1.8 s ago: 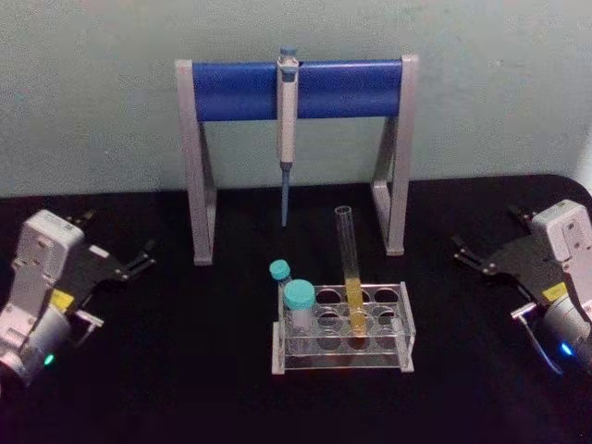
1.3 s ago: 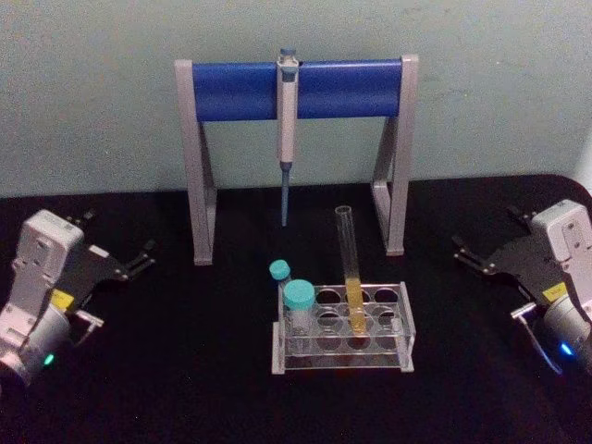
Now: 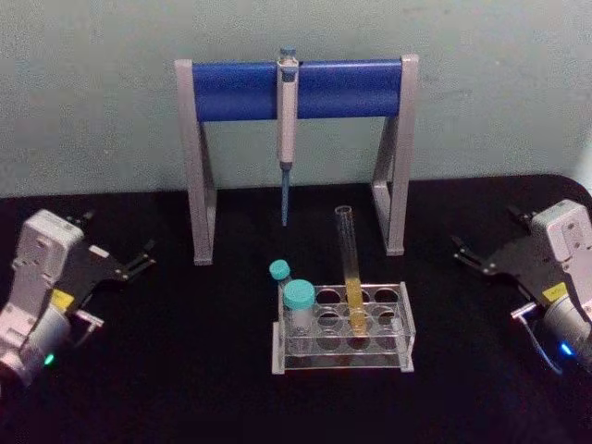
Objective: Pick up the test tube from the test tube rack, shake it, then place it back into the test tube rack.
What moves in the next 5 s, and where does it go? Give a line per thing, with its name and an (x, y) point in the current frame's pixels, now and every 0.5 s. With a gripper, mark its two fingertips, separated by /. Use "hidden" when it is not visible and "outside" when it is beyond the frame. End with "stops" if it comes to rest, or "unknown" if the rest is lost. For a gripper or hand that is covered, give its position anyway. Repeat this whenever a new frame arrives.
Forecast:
robot's right gripper: (460, 237)/(511, 208) (459, 242)/(511, 212) (437, 274)/(485, 242) (388, 288)/(430, 251) (350, 271)/(389, 234) (331, 267)/(369, 232) (329, 267)/(367, 232) (333, 263)/(364, 234) (342, 255)/(356, 242) (346, 253)/(354, 245) (347, 252)/(356, 244)

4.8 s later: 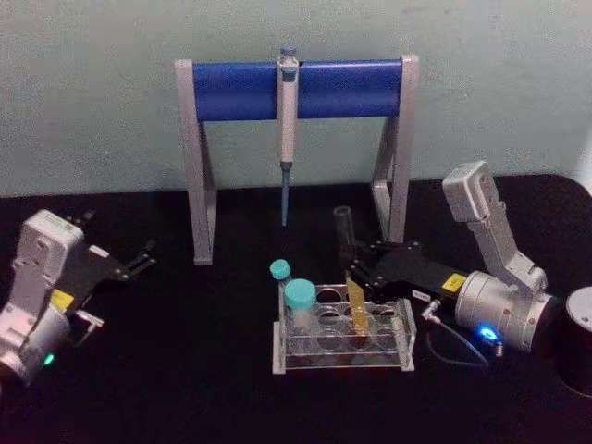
glass test tube with yellow liquid: (352, 272) (358, 267) (365, 253) (372, 237) (380, 221) (379, 236) (375, 260) (353, 247) (363, 223) (384, 222) (397, 225)
robot's right gripper: (346, 253)/(354, 245) (353, 250)/(361, 242) (367, 236)/(376, 228) (374, 205)/(384, 197) (377, 200)/(387, 192) (406, 210)/(415, 202) (385, 245)/(394, 235) (349, 228)/(357, 219) (364, 204)/(373, 196) (385, 203)/(394, 196) (397, 207)/(407, 199)

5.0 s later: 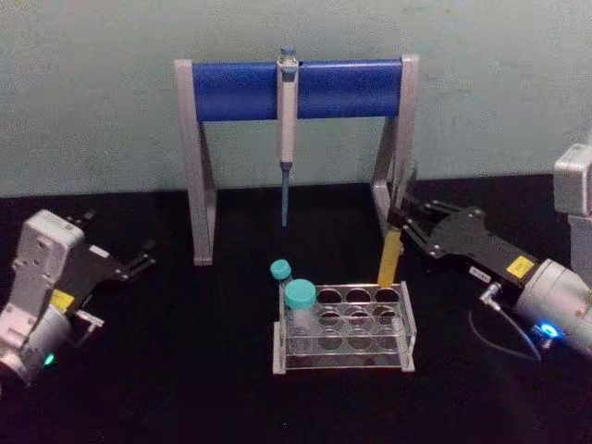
glass test tube with yellow liquid: (397, 225) (382, 239) (367, 253) (350, 234) (358, 211) (377, 209) (387, 218) (393, 234) (369, 253) (346, 243) (358, 223)
robot's right gripper: (397, 207)/(407, 199) (403, 227)/(413, 218) (371, 240)/(380, 230) (347, 215)/(356, 206) (358, 192)/(368, 184) (376, 193)/(386, 185) (388, 195)/(398, 187) (399, 216)/(409, 208) (368, 239)/(378, 229) (339, 221)/(349, 212) (346, 190)/(356, 183)

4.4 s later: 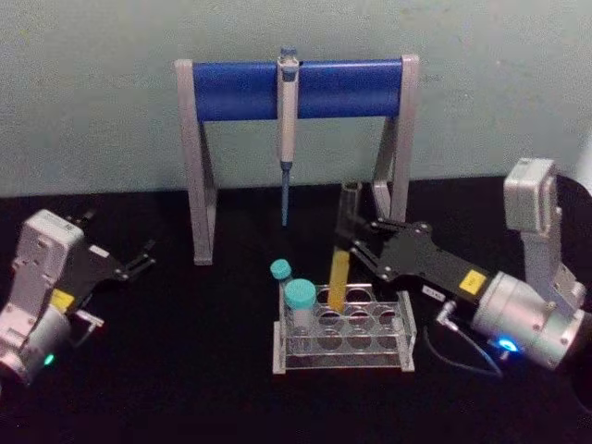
glass test tube with yellow liquid: (343, 247) (355, 227) (367, 207) (372, 198) (373, 198) (375, 206) (376, 223) (372, 235) (369, 242) (367, 253) (364, 265)
robot's right gripper: (343, 229)/(352, 219) (342, 196)/(352, 188) (369, 181)/(379, 174) (372, 181)/(382, 174) (373, 180)/(384, 173) (375, 186)/(385, 179) (376, 207)/(386, 199) (372, 217)/(382, 209) (369, 223)/(378, 215) (366, 237)/(375, 229) (364, 247)/(373, 240)

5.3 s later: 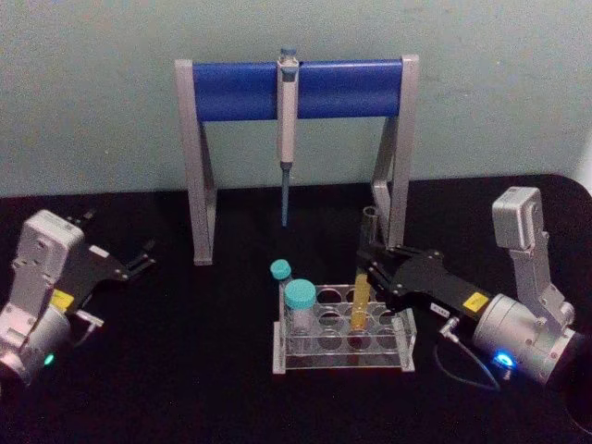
robot's right gripper: (364, 251)/(373, 244) (362, 257)/(371, 249) (362, 257)/(371, 250) (360, 258)/(373, 247) (349, 265)/(381, 240) (347, 270)/(387, 238) (399, 260)/(444, 230) (432, 279)/(483, 256) (427, 300)/(478, 279) (422, 305)/(472, 283) (422, 304)/(472, 283)

